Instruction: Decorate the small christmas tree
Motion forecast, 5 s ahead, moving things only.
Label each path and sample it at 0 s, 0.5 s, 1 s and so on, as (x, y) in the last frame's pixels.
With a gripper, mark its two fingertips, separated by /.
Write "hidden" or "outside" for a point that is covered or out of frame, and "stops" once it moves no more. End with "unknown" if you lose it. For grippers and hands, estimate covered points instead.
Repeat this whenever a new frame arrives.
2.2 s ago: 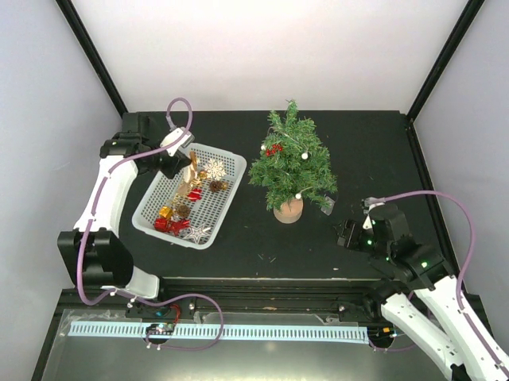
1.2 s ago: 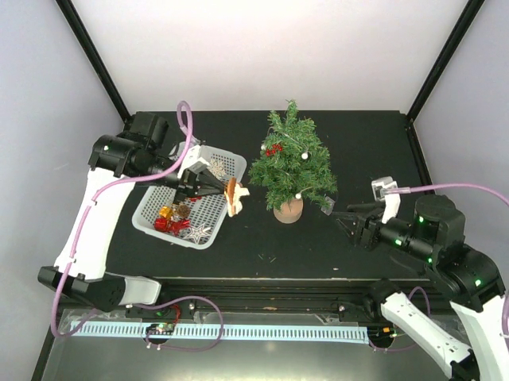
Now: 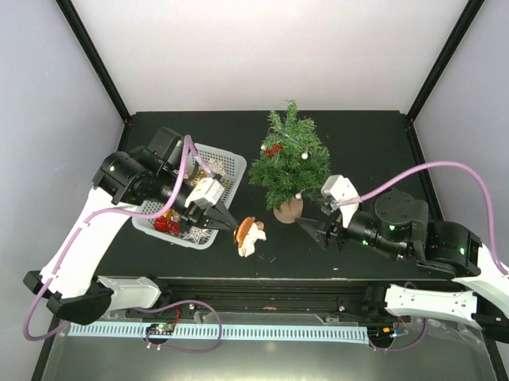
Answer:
wooden snowman ornament: (249, 236) (245, 242) (242, 249) (241, 254) (255, 250) (270, 246) (287, 235) (310, 214) (316, 198) (314, 190) (304, 194)
left gripper: (239, 225)/(236, 229) (238, 231)/(236, 235) (238, 237)/(235, 241) (239, 240)/(236, 245) (247, 231)/(242, 242) (254, 221)/(248, 238) (251, 196)/(245, 213) (226, 150)/(222, 157) (222, 146)/(218, 152) stops
right gripper: (295, 220)/(309, 198) (276, 234)/(286, 209) (257, 249)/(263, 220) (244, 259)/(246, 230) (260, 254)/(263, 234) (276, 248)/(279, 238) (294, 237)/(296, 233) (314, 217)/(316, 212) (319, 202)/(322, 198) (317, 194)/(320, 190) (308, 196)/(310, 192)

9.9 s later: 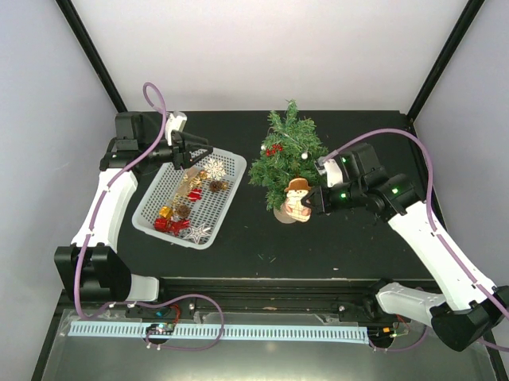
wooden snowman ornament: (298, 201) (298, 200) (297, 200) (296, 199) (294, 220) (294, 236) (296, 247) (296, 252) (294, 252) (292, 252) (285, 248)
left gripper: (213, 147)/(211, 152) (213, 147)/(211, 152) (213, 147)/(211, 152) (213, 147)/(211, 152) (213, 147)/(211, 152) (212, 150)/(209, 156) (210, 155)/(207, 161) (208, 159)/(205, 165) (208, 164)/(204, 170) (208, 170)/(204, 176) (220, 191)/(215, 204)
right gripper: (301, 202)/(303, 198) (301, 202)/(303, 198) (300, 202)/(303, 198) (299, 202)/(301, 197) (298, 202)/(301, 196) (304, 221)/(306, 212) (312, 248)/(314, 236) (302, 264)/(305, 251) (291, 261)/(292, 250) (282, 259)/(282, 250) (282, 258)/(283, 251)

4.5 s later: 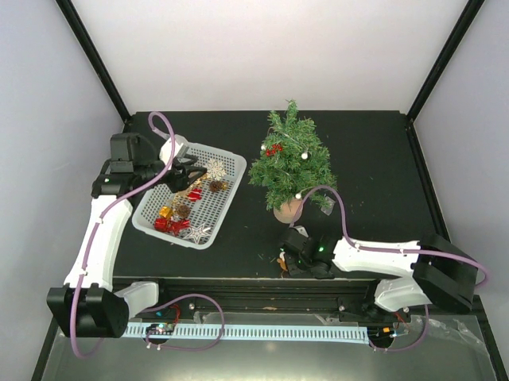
wooden snowman ornament: (293, 252) (285, 248) (277, 244) (279, 245) (282, 245) (281, 250) (278, 243) (273, 222) (274, 200) (277, 184) (277, 207)
left gripper: (208, 168)/(204, 174) (219, 190)/(215, 202) (230, 211)/(226, 231) (252, 221)/(247, 241) (271, 229)/(267, 246) (275, 238)/(272, 249) (273, 236)/(271, 244) (270, 214)/(269, 221) (267, 196)/(266, 202) (265, 184)/(263, 188) (264, 206)/(261, 210)
right gripper: (282, 259)/(282, 250) (282, 258)/(283, 251) (282, 256)/(284, 252) (283, 257)/(285, 253) (285, 258)/(287, 255) (284, 260)/(286, 255) (288, 258)/(290, 251) (311, 245)/(311, 237) (318, 241)/(316, 234) (317, 241)/(312, 234) (298, 226)/(293, 218)

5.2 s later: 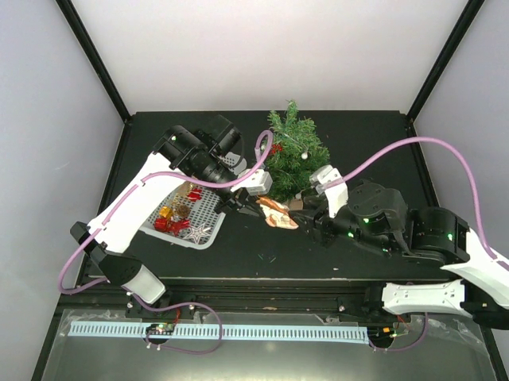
wooden snowman ornament: (278, 214) (278, 212) (278, 215) (288, 208) (269, 180) (268, 169) (268, 170) (269, 171) (270, 168) (270, 164) (272, 167)
left gripper: (265, 213)/(262, 217) (265, 213)/(262, 217) (268, 209)/(261, 221) (254, 171)/(248, 181) (234, 150)/(229, 155) (227, 145)/(223, 150) stops
right gripper: (293, 221)/(289, 213) (280, 225)/(292, 208) (277, 216)/(283, 210) (288, 209)/(292, 206) (270, 183)/(274, 179) (267, 170)/(270, 166) (267, 171)/(271, 167) (268, 172)/(272, 168) (269, 169)/(273, 165) (269, 164)/(272, 160) (271, 169)/(274, 165)

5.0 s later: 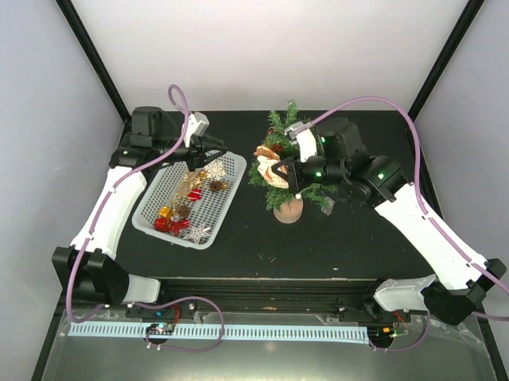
left gripper: (228, 148)/(224, 153) (228, 149)/(225, 154) (229, 149)/(225, 155) (222, 155)/(217, 160) (214, 163)/(209, 168) (213, 172)/(206, 177) (213, 180)/(204, 186) (208, 182)/(199, 188) (199, 191)/(189, 199) (198, 195)/(190, 203) (197, 195)/(189, 202)
right gripper: (271, 169)/(274, 165) (277, 173)/(279, 169) (277, 178)/(280, 172) (301, 190)/(300, 183) (321, 204)/(319, 197) (317, 214)/(315, 207) (312, 223)/(310, 216) (312, 223)/(310, 216) (312, 225)/(310, 217) stops

